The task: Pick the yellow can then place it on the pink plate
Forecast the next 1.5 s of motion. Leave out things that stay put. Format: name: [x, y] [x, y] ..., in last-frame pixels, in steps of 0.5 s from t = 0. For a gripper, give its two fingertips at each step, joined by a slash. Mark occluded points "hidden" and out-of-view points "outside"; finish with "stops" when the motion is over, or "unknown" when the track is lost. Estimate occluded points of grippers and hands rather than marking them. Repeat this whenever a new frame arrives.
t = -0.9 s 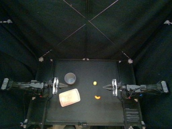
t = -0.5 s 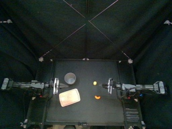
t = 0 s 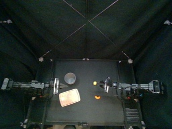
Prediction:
right gripper: [97, 84]/[97, 83] [96, 85]/[97, 79] [94, 85]/[96, 80] [94, 84]/[95, 81]

